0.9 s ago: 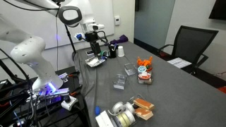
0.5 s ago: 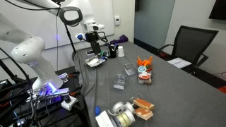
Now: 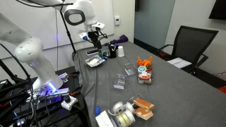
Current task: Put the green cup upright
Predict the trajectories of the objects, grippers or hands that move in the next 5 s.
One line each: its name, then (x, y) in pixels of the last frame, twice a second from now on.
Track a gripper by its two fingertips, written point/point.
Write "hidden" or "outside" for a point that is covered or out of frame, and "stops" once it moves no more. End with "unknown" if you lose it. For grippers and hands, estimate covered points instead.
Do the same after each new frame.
gripper: (100, 53)/(96, 48) (101, 48)/(97, 42) (101, 47)/(97, 42) (103, 45)/(100, 39) (107, 48)/(103, 42) (105, 51)/(102, 45) (105, 52)/(102, 46) (104, 53)/(100, 47) (104, 54)/(101, 49) stops

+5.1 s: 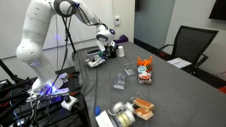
gripper: (104, 54)/(101, 50) (103, 52)/(102, 52) (103, 52)/(102, 52) (102, 51)/(102, 50) (101, 49)/(100, 49) (101, 50)/(100, 49) (101, 50)/(101, 50) (101, 49)/(101, 49) (100, 50)/(100, 50) (101, 49)/(100, 49) (102, 51)/(101, 51)

